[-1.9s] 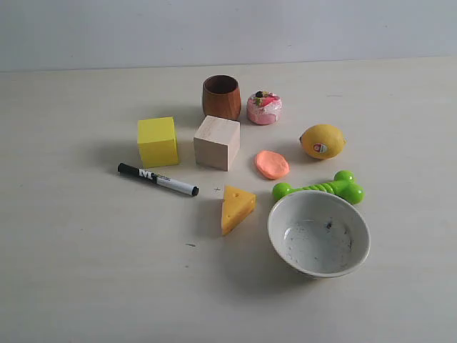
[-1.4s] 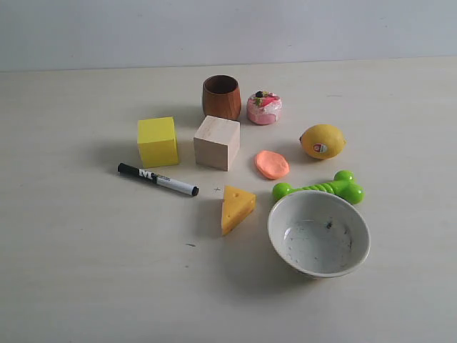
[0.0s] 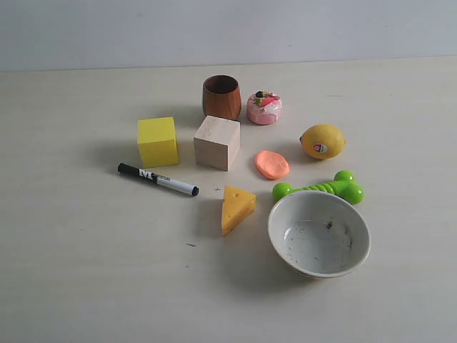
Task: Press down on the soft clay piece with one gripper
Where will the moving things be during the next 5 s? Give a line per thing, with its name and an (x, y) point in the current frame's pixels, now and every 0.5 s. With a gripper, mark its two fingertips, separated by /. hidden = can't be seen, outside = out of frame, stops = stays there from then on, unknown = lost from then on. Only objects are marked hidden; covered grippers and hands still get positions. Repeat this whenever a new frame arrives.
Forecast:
robot's right gripper: outside outside outside outside (303, 77)/(304, 77) (286, 90)/(286, 90) (275, 93)/(275, 92) (279, 103)/(279, 103) (275, 143)/(275, 143) (273, 143)/(273, 143) (274, 155)/(274, 155)

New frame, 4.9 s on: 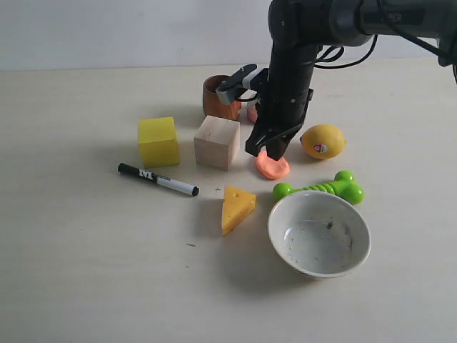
robot's right gripper: (274, 155)/(274, 155) (274, 164)/(274, 164) (272, 167)/(272, 167) (272, 169)/(272, 169) (268, 172)/(274, 166) (266, 169)/(275, 160) (262, 161)/(272, 152) (267, 158)/(268, 157) (267, 104)/(267, 104) (297, 82)/(297, 82) (340, 62)/(340, 62)

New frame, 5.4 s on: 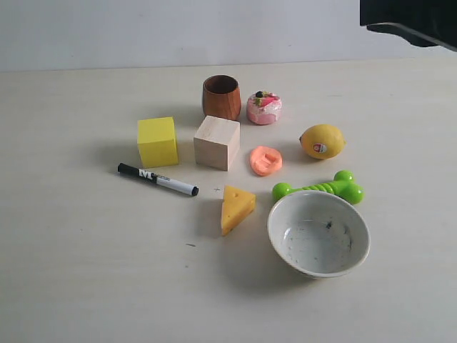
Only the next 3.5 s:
robot's right gripper: (368, 23)/(368, 23) outside outside outside outside outside stops

